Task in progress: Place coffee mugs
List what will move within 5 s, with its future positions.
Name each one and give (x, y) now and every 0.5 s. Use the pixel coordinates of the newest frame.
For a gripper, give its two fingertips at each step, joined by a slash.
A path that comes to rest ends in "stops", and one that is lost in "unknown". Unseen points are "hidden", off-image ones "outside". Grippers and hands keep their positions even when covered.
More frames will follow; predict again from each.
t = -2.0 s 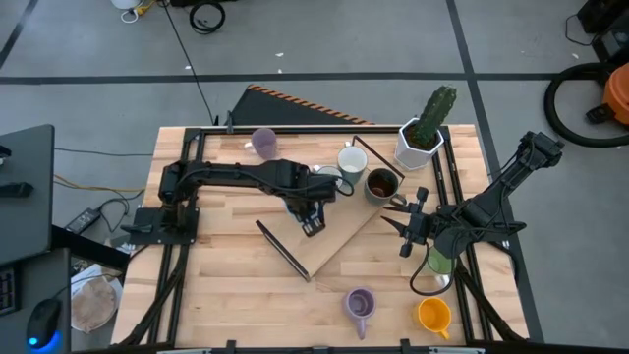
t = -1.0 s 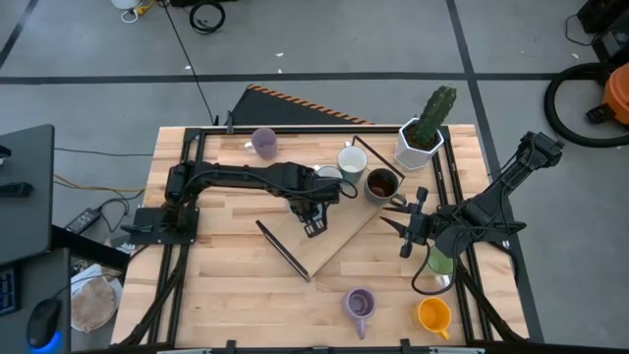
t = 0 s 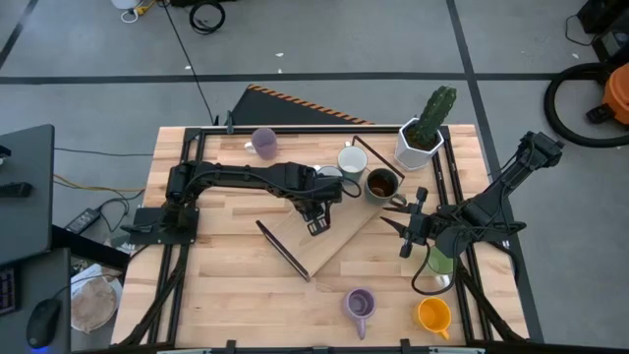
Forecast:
green and white mug: (439, 263) (439, 263) (439, 263) (439, 263) (439, 263) (439, 263) (439, 263) (439, 263) (436, 262) (405, 243) (375, 219)
robot's left gripper: (314, 207)/(315, 211) (313, 203)/(315, 210) (315, 203)/(319, 211) (314, 187)/(317, 198) (301, 181)/(303, 192) (286, 175)/(288, 185) (281, 172)/(284, 183) stops
robot's right gripper: (380, 216)/(383, 208) (380, 216)/(383, 208) (380, 218)/(383, 209) (380, 218)/(383, 209) (368, 229)/(370, 220) (378, 237)/(381, 230) (414, 262)/(421, 255) (422, 272)/(435, 263) (421, 269)/(424, 266) (392, 256)/(393, 255) (361, 235)/(362, 233)

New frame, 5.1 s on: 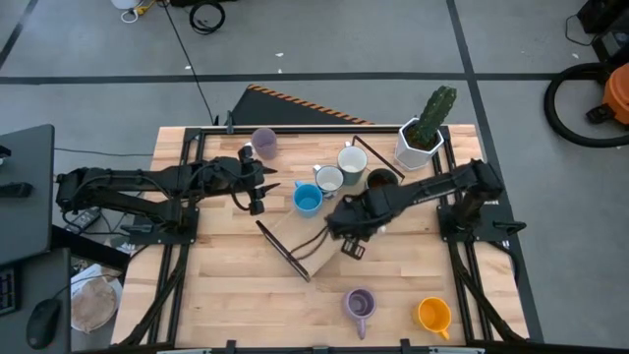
green and white mug: (370, 214) (358, 203) (355, 204) stops
robot's left gripper: (278, 171)/(280, 182) (277, 173)/(279, 183) (276, 173)/(279, 183) (276, 173)/(279, 183) (276, 173)/(278, 184) (276, 174)/(278, 184) (276, 174)/(278, 184) (275, 169)/(278, 179) (273, 176)/(276, 186) (276, 185)/(278, 195) (276, 193)/(278, 203)
robot's right gripper: (358, 231)/(359, 229) (349, 217)/(350, 216) (347, 215)/(349, 212) (343, 217)/(346, 212) (346, 219)/(349, 212) (352, 207)/(355, 200) (357, 213)/(360, 207) (353, 206)/(355, 199) (367, 252)/(370, 245) (409, 298)/(416, 291) (415, 326)/(428, 317)

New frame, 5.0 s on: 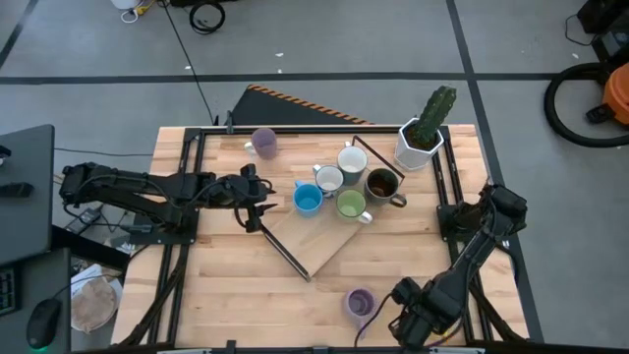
yellow mug: (432, 316) (432, 316) (420, 273) (372, 254) (357, 243) (342, 233) (336, 226) (333, 222) (331, 217) stops
robot's right gripper: (415, 326)/(428, 317) (420, 322)/(426, 318) (407, 286)/(409, 284) (362, 266)/(364, 264) (344, 263)/(345, 261) (330, 251)/(331, 249) (327, 241)/(329, 239) (325, 241)/(328, 234) (324, 234)/(328, 227) (324, 232)/(329, 223) (334, 238)/(338, 226)

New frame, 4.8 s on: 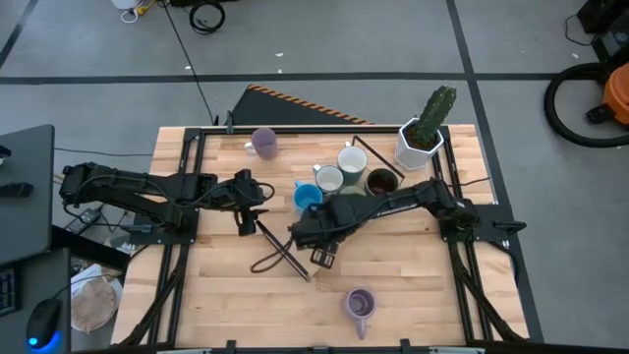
robot's right gripper: (326, 241)/(331, 229) (350, 233)/(355, 222) (349, 236)/(353, 225) (350, 235)/(354, 224) (348, 233)/(353, 222) (345, 244)/(349, 234) (338, 239)/(344, 230) (337, 235)/(342, 230) stops

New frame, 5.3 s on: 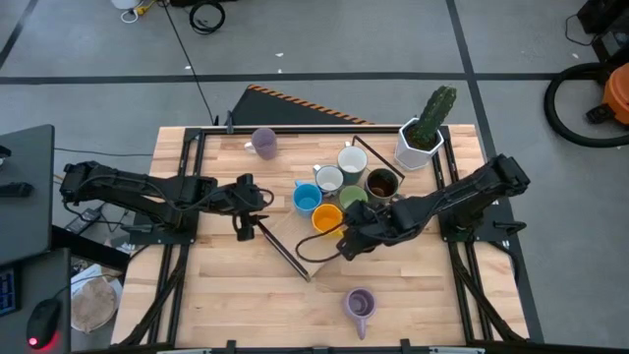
purple mug with white handle: (263, 145) (263, 145) hidden (263, 145) hidden hidden hidden hidden (286, 223) stops
robot's left gripper: (269, 205)/(269, 216) (268, 176)/(270, 186) (267, 142)/(272, 150) (274, 138)/(278, 146) (268, 147)/(271, 151) (268, 160)/(268, 160) (264, 209)/(264, 209) (275, 228)/(275, 228) (282, 235)/(282, 235) stops
robot's right gripper: (344, 233)/(351, 226) (370, 233)/(376, 224) (371, 223)/(377, 213) (372, 221)/(376, 211) (372, 220)/(376, 210) (370, 223)/(375, 213) (369, 223)/(373, 213) stops

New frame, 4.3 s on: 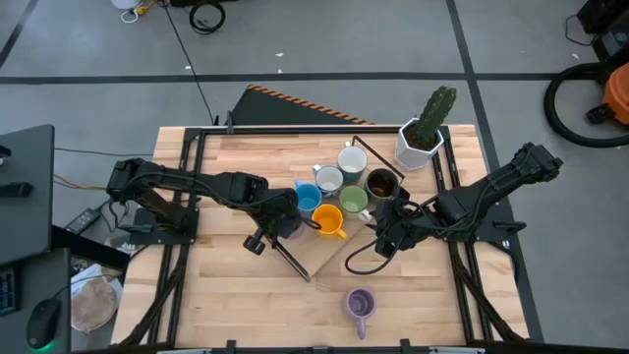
robot's left gripper: (283, 235)/(283, 235) (284, 237)/(283, 238) (285, 236)/(283, 239) (286, 233)/(281, 239) (287, 229)/(282, 236) (286, 203)/(284, 209) (279, 196)/(278, 200) (274, 196)/(274, 200) (264, 195)/(264, 199) (261, 191)/(261, 195) (261, 190)/(261, 194)
robot's right gripper: (366, 225)/(370, 214) (365, 225)/(369, 215) (365, 226)/(369, 215) (365, 226)/(369, 215) (366, 227)/(369, 216) (354, 240)/(358, 230) (353, 263)/(357, 252) (349, 296)/(354, 285) (354, 316)/(361, 306) (364, 336)/(373, 328) (362, 327)/(371, 320)

